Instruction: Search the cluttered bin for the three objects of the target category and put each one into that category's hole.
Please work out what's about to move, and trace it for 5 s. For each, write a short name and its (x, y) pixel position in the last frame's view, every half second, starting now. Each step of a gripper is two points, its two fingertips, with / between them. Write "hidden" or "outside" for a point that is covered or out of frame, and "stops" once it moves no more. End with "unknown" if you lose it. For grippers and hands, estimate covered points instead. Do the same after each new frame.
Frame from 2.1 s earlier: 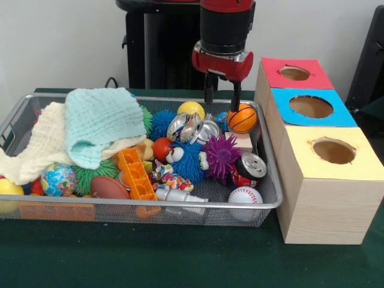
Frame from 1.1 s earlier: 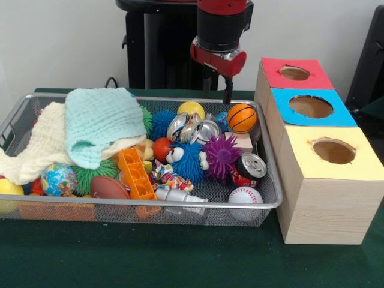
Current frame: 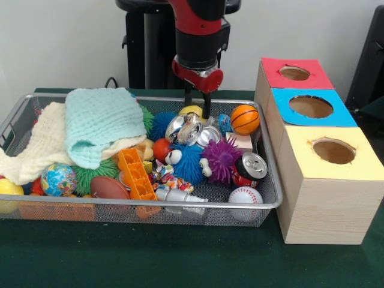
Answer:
crushed clear plastic bottle: (229, 122) (228, 123) (228, 123) (227, 124) (227, 125) (226, 128) (226, 128) (227, 125) (229, 118) (234, 102) (235, 99)
small orange basketball: (245, 119) (245, 121) (245, 121) (245, 122) (245, 125) (245, 128) (245, 128) (246, 127) (248, 123) (255, 115) (257, 113)
gripper: (201, 116)/(188, 108) (211, 113)/(198, 104) (226, 118)/(213, 110) (225, 121)/(212, 113) (225, 127)/(213, 119) (224, 140)/(213, 134) (225, 139)/(216, 134) (225, 138)/(218, 133) (226, 128)/(221, 124) (235, 107)/(229, 103) (235, 103)/(229, 99)

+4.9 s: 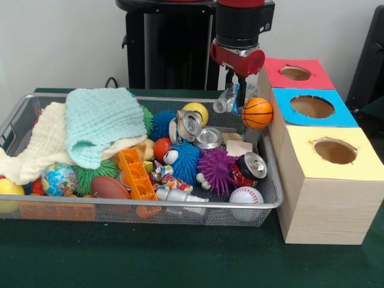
crushed clear plastic bottle: (235, 98) (233, 101) (222, 107) (219, 102) (256, 75) (278, 72) (299, 82) (317, 86) hidden hidden hidden
small orange basketball: (257, 113) (254, 119) (242, 139) (247, 132) stops
gripper: (235, 103)/(229, 99) (234, 106)/(227, 103) (219, 112)/(212, 109) (213, 110)/(205, 106) (253, 81)/(244, 78) (274, 73)/(264, 71) (296, 88)/(286, 86) (322, 88)/(311, 86) (324, 90)/(302, 85) (316, 94)/(293, 89) (311, 90)/(288, 85)

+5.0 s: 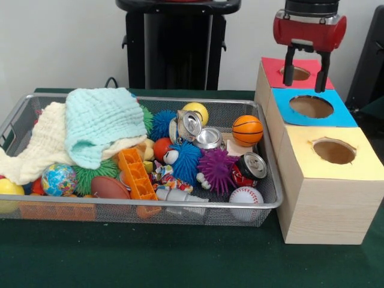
light blue cloth: (102, 124) (102, 124) (102, 124) (102, 124) (102, 124) (101, 122) (100, 120) (101, 120) (99, 120) (101, 121) (114, 124)
cream cloth: (61, 143) (61, 143) (61, 143) (61, 143) (61, 143) (61, 144) (60, 145) (60, 146) (60, 149) (61, 148) (71, 141)
gripper: (311, 90)/(288, 85) (249, 87)/(228, 81) (162, 101)/(145, 93) (122, 134)/(106, 126) (119, 156)/(104, 148) (99, 153)/(82, 144) (74, 131)/(57, 120) (79, 145)/(64, 135) (78, 159)/(66, 152) (76, 152)/(72, 150) (90, 133)/(85, 131)

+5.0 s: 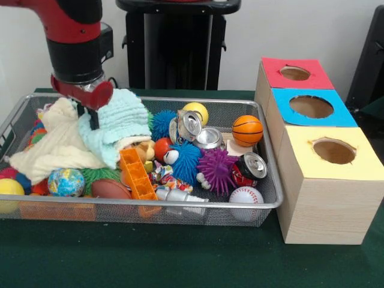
light blue cloth: (114, 124) (150, 117) (204, 89) (238, 70) (223, 127) stops
cream cloth: (71, 141) (105, 134) (167, 113) (200, 95) (198, 158) stops
gripper: (86, 138)/(82, 136) (114, 117)/(109, 115) (167, 90)/(161, 89) (212, 61)/(205, 60) (232, 56)/(208, 52) (225, 55)/(202, 52) (174, 69)/(153, 64) (110, 96)/(93, 89) (94, 119)/(80, 112) (93, 131)/(78, 125) (67, 136)/(51, 128)

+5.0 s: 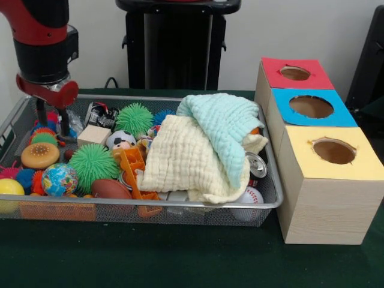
crushed clear plastic bottle: (70, 125) (70, 125) (73, 125) (74, 125) (76, 124) (75, 120) (71, 102) (68, 86) (89, 78) (135, 69) (207, 58)
crushed black can: (102, 117) (103, 117) (105, 116) (106, 116) (107, 116) (106, 114) (106, 109) (101, 116) stops
gripper: (62, 135)/(45, 127) (59, 135)/(41, 128) (78, 136)/(61, 130) (78, 136)/(61, 130) (73, 134)/(67, 132) (71, 132)/(64, 130) (64, 109)/(57, 107) (56, 92)/(49, 90) (65, 83)/(58, 81) (118, 67)/(110, 66) (199, 57)/(191, 57)

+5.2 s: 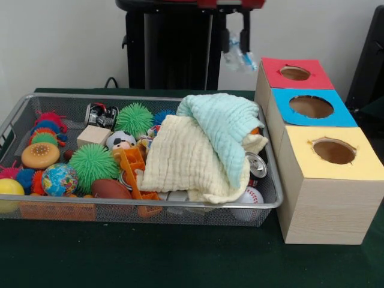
crushed clear plastic bottle: (239, 55) (278, 47) (294, 59) (295, 74) (297, 80) (301, 80) (305, 85) (298, 94) (278, 114) (261, 137) (261, 145)
gripper: (230, 53)/(222, 53) (273, 44)/(265, 44) (294, 53)/(287, 52) (293, 72)/(286, 71) (292, 79)/(286, 78) (298, 76)/(292, 75) (300, 81)/(294, 79) (309, 86)/(300, 84) (317, 85)/(293, 80) (315, 82)/(290, 76) (280, 87)/(257, 80)

